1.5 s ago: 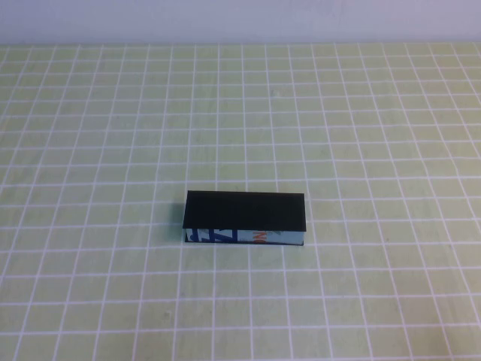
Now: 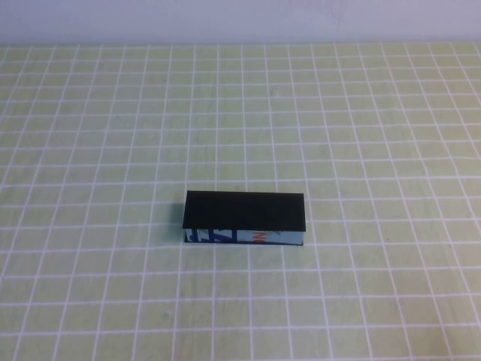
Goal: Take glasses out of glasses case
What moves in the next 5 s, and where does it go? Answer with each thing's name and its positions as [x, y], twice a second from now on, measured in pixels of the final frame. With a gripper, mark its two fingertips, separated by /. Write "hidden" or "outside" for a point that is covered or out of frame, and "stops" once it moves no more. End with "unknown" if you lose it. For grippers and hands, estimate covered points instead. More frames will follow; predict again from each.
robot's left gripper: outside [28, 279]/[28, 279] [120, 172]/[120, 172] [192, 155]/[192, 155] [204, 169]/[204, 169] [207, 178]/[207, 178] [208, 181]/[209, 181] [211, 185]/[211, 185] [212, 187]/[212, 187] [212, 187]/[212, 187] [218, 191]/[218, 191]
robot's right gripper: outside outside outside outside outside outside outside [459, 227]/[459, 227] [310, 218]/[310, 218] [253, 236]/[256, 222] [244, 237]/[248, 212]

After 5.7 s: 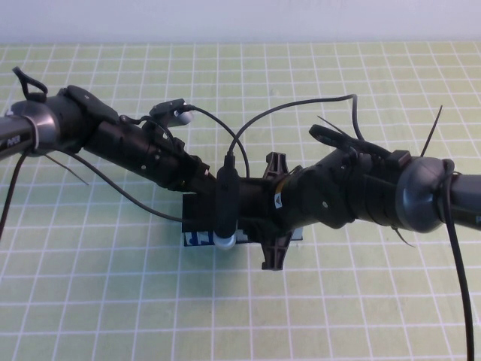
black glasses case with blue printed side: [243, 217] [243, 218] [242, 219] [242, 220] [242, 219] [241, 218] [242, 211] [244, 205] [243, 214] [244, 209] [246, 204]
robot's left gripper: [219, 191]/[219, 191] [218, 190]/[218, 190] [185, 133]/[185, 133] [194, 210]/[194, 210] [203, 206]/[203, 206] [204, 205]/[204, 205] [205, 208]/[205, 208] [205, 210]/[205, 210] [205, 212]/[205, 212] [200, 202]/[200, 202] [188, 196]/[188, 196]
robot's right gripper: [249, 231]/[250, 210] [249, 222]/[249, 215] [247, 199]/[247, 198] [248, 196]/[248, 195] [247, 195]/[247, 194] [247, 203]/[253, 196] [256, 199]/[256, 199] [255, 171]/[255, 171] [256, 184]/[256, 184] [254, 176]/[254, 176] [241, 214]/[243, 208]

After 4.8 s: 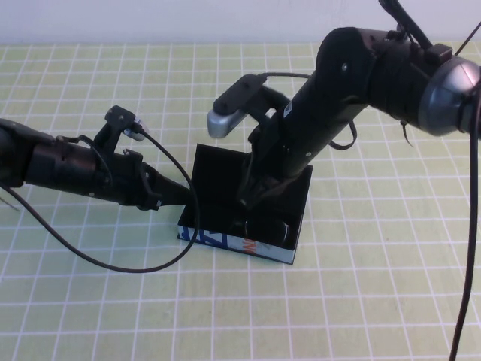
black-framed glasses: [240, 225] [240, 225] [240, 225] [240, 225] [240, 225] [240, 225] [241, 225] [242, 223] [244, 218] [246, 199] [297, 157]
robot's left gripper: [188, 197]/[188, 197] [187, 196]/[187, 196] [187, 196]/[187, 196] [187, 196]/[187, 196] [187, 196]/[187, 196] [187, 196]/[187, 196] [187, 196]/[187, 196] [187, 196]/[187, 196] [187, 196]/[187, 196] [190, 189]/[190, 189] [189, 151]/[189, 151]
robot's right gripper: [245, 194]/[245, 194] [244, 227]/[248, 211] [239, 223]/[243, 206] [236, 229]/[240, 211] [238, 224]/[242, 206] [234, 221]/[239, 199] [239, 231]/[244, 209] [240, 230]/[243, 213] [241, 224]/[242, 219] [239, 203]/[239, 201] [257, 133]/[258, 132]

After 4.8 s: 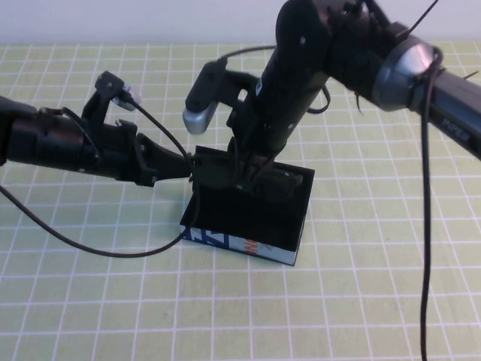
black-framed glasses: [247, 178] [371, 126] [386, 168] [377, 211] [374, 216] stops
robot's left gripper: [190, 169]/[190, 169] [186, 136]/[186, 136] [181, 125]/[182, 125] [179, 125]/[179, 125] [172, 115]/[172, 115] [122, 127]/[122, 127] [28, 245]/[28, 245] outside stops
robot's right gripper: [235, 174]/[236, 172] [367, 86]/[369, 85] [377, 186]/[379, 186] [367, 194]/[381, 198] [395, 171]/[399, 171] outside outside outside outside outside outside

